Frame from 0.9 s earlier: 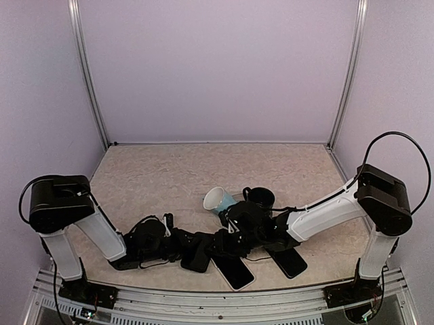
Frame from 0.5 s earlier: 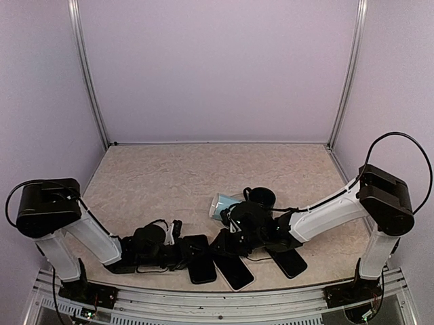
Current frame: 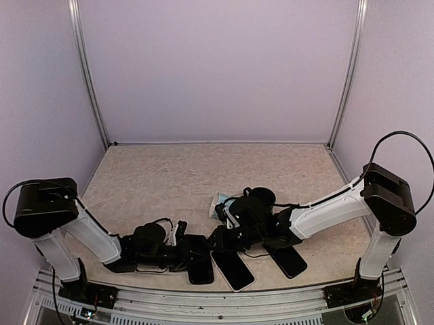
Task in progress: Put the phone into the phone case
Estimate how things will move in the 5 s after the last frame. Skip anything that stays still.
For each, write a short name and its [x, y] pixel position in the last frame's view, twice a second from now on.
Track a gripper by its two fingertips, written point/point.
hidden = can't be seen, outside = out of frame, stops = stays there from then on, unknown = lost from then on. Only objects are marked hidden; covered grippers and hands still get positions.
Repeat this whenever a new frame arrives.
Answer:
black phone in black case: [198, 259] [185, 229] [191, 221] [198, 223] [204, 222] [214, 213] [217, 207] [209, 202] [197, 216] [181, 249] [185, 250]
robot's left gripper: [206, 258]/[207, 257] [196, 225]/[197, 226] [215, 215]/[216, 218] [217, 220]/[218, 224] [216, 217]/[220, 226] [208, 208]/[214, 218] [210, 204]/[220, 222] [216, 210]/[223, 222] [122, 165]/[143, 156] [125, 178]/[152, 170] [100, 173]/[124, 162]
robot's right gripper: [204, 246]/[208, 246] [203, 204]/[216, 194] [207, 203]/[204, 181] [212, 210]/[206, 191] [212, 202]/[211, 200] [228, 188]/[227, 186] [225, 186]/[224, 184] [220, 177]/[219, 175] [188, 224]/[189, 223] [176, 226]/[185, 224] [178, 180]/[198, 172]

